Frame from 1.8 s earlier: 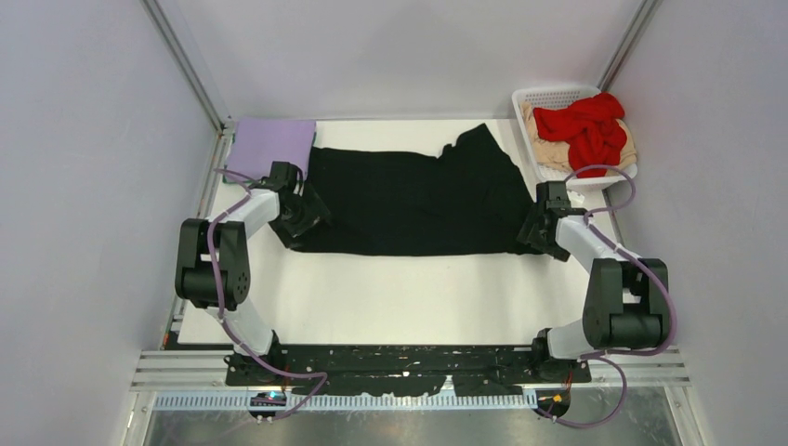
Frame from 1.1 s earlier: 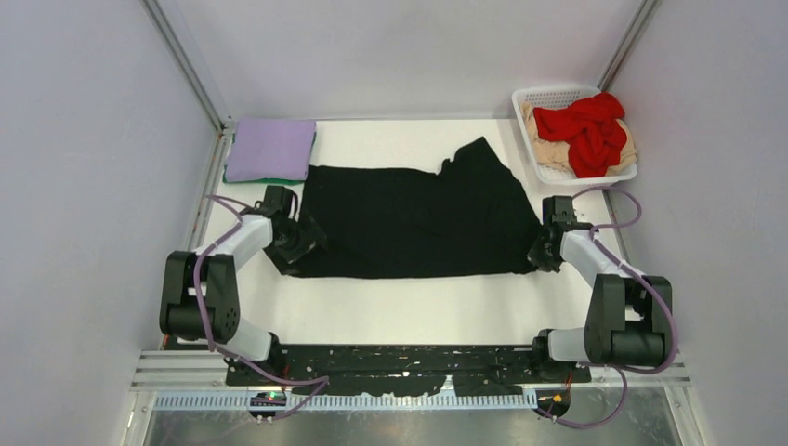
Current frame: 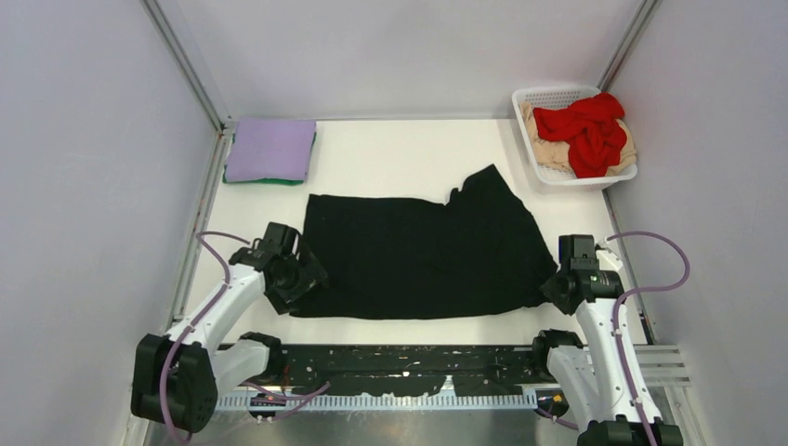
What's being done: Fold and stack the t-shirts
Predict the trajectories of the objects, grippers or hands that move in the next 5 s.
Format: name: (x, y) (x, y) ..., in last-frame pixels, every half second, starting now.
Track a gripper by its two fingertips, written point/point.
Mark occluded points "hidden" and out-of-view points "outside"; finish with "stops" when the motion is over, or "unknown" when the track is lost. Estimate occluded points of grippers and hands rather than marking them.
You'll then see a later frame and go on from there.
robot's left gripper: (299, 307)/(327, 284) (294, 255)/(324, 234) (304, 193)/(332, 177) (311, 198)/(338, 183) (322, 201)/(335, 194) (327, 200)/(328, 200) (328, 204)/(328, 204) (333, 205)/(333, 205) (331, 205)/(332, 205) (330, 209)/(331, 209) (328, 223)/(329, 223)
robot's right gripper: (548, 294)/(556, 302) (542, 251)/(572, 277) (517, 223)/(547, 240) (516, 224)/(546, 240) (517, 224)/(548, 239) (516, 225)/(547, 240) (478, 175)/(511, 184) (469, 165)/(491, 169) (483, 179)/(487, 180) (493, 184)/(495, 184) (508, 210)/(509, 210)

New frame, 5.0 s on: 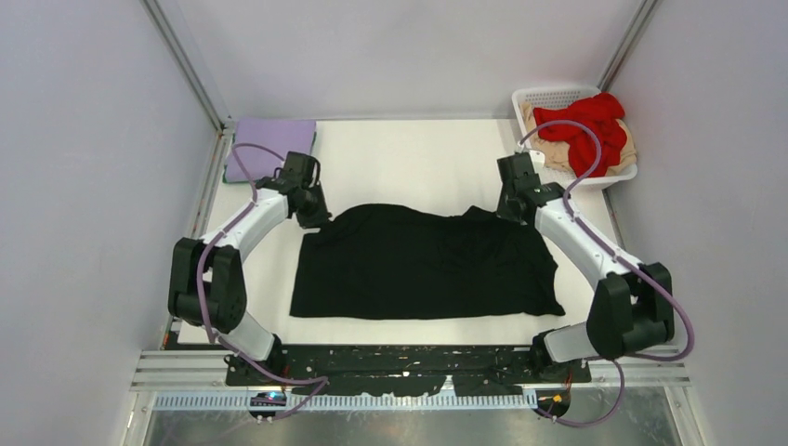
black t-shirt: (426, 262) (425, 269) (425, 272) (426, 275) (426, 277) (426, 277) (424, 271) (419, 254) (413, 237) (406, 233) (401, 232)
robot's left gripper: (328, 225)/(329, 224) (318, 210)/(318, 210) (315, 231)/(316, 231) (317, 248)/(317, 248) (287, 250)/(318, 241) (325, 240)/(354, 229) (321, 277)/(350, 266) (325, 279)/(353, 266) (353, 301)/(383, 292) (384, 306)/(418, 309) (347, 280)/(383, 280)
robot's right gripper: (509, 212)/(511, 212) (512, 233)/(513, 233) (509, 245)/(510, 246) (504, 280)/(506, 280) (486, 291)/(519, 295) (469, 260)/(501, 267) (475, 268)/(503, 284) (470, 235)/(495, 254) (439, 168)/(462, 184) (401, 145)/(424, 157) (402, 142)/(427, 149)

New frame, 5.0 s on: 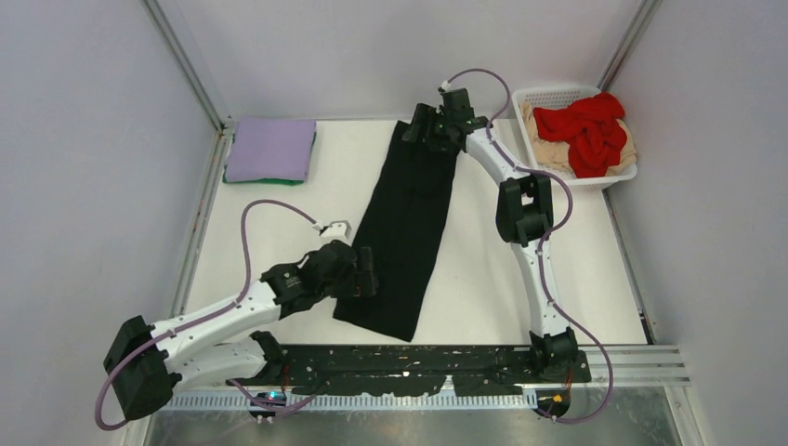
robot's left gripper: (343, 283)/(377, 282) (366, 305)/(398, 309) (384, 313)/(415, 326) (409, 319)/(437, 337) (409, 323)/(438, 342) (373, 300)/(404, 318) (353, 308)/(385, 314) (370, 317)/(381, 319) (378, 323)/(379, 323) (380, 329)/(381, 329) (381, 314)/(382, 314)
robot's right gripper: (402, 141)/(427, 148) (403, 148)/(428, 155) (406, 145)/(430, 154) (404, 136)/(426, 147) (406, 138)/(428, 148) (425, 113)/(453, 121) (449, 212)/(481, 217) (440, 304)/(468, 301) (438, 332)/(457, 328) (449, 336)/(450, 336) (441, 314)/(442, 313)

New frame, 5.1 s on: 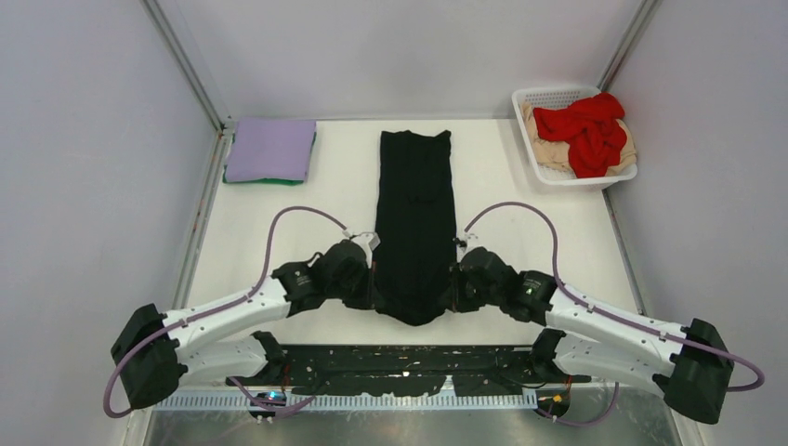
black t-shirt: (415, 227) (415, 207) (415, 200) (414, 197) (414, 197) (414, 197) (414, 197) (414, 198) (412, 214) (408, 241) (406, 241)
robot's left gripper: (383, 302)/(383, 302) (387, 244)/(388, 244) (386, 210)/(386, 209) (385, 205)/(389, 204) (361, 205)/(392, 198) (348, 257)/(379, 251) (363, 254)/(380, 250) (378, 257)/(379, 257) (376, 287)/(377, 287) (369, 321)/(370, 321) (355, 266)/(356, 266)
robot's right gripper: (440, 302)/(442, 302) (444, 243)/(445, 243) (446, 207)/(447, 207) (445, 200)/(447, 200) (434, 188)/(464, 194) (443, 249)/(471, 253) (439, 255)/(461, 258) (446, 256)/(448, 257) (446, 289)/(448, 289) (447, 325)/(448, 325) (445, 268)/(446, 267)

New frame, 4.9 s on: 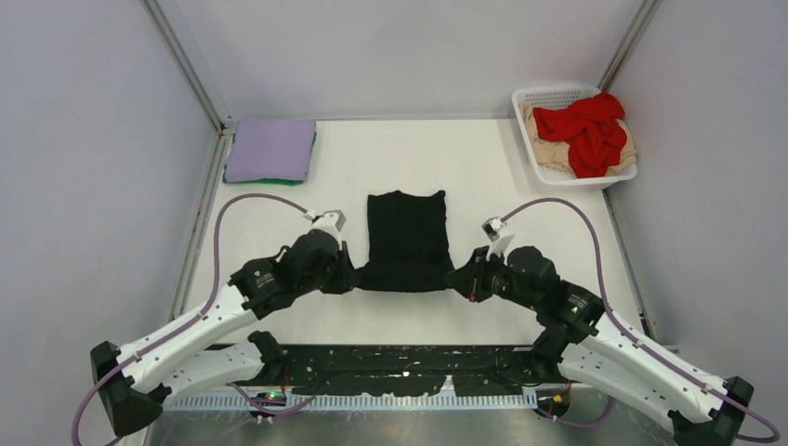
black t-shirt: (406, 243) (406, 231) (408, 226) (409, 224) (411, 222) (414, 220) (417, 219) stops
robot's left gripper: (358, 277)/(359, 277) (358, 227)/(359, 227) (363, 195)/(364, 195) (366, 188)/(367, 188) (372, 185)/(373, 185) (380, 187)/(380, 187) (384, 181)/(385, 181) (377, 181)/(407, 178) (378, 193)/(407, 189) (401, 178)/(427, 173) (403, 168)/(428, 161)
robot's right gripper: (445, 279)/(447, 278) (448, 230)/(449, 230) (445, 203)/(446, 203) (440, 196)/(442, 196) (444, 195)/(445, 195) (450, 197)/(451, 197) (456, 197)/(458, 197) (449, 193)/(474, 204) (437, 199)/(461, 205) (426, 196)/(449, 203) (431, 185)/(453, 196)

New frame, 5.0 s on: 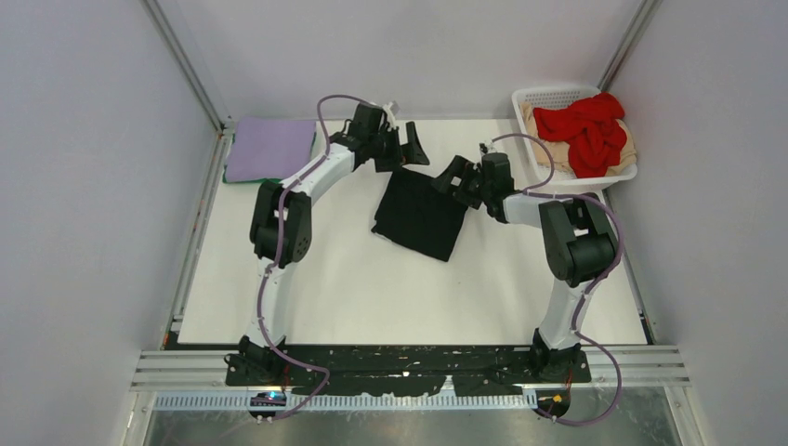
black t-shirt: (421, 216) (421, 217) (421, 216) (425, 223) (428, 225) (427, 225) (425, 232) (414, 258) (414, 260) (412, 258) (404, 249)
robot's left gripper: (403, 168)/(428, 161) (399, 191)/(423, 183) (404, 172)/(429, 161) (403, 195)/(426, 178) (397, 194)/(423, 179) (406, 229)/(432, 219) (401, 249)/(426, 240) (382, 276)/(411, 273) (345, 257)/(378, 252) (359, 261)/(388, 255) (392, 255)/(394, 255)
robot's right gripper: (431, 185)/(453, 196) (431, 185)/(453, 197) (430, 187)/(453, 198) (430, 189)/(453, 199) (437, 185)/(462, 192) (430, 234)/(453, 240) (432, 246)/(454, 253) (435, 276)/(458, 278) (456, 247)/(486, 247) (464, 245)/(495, 247) (465, 249)/(496, 251)

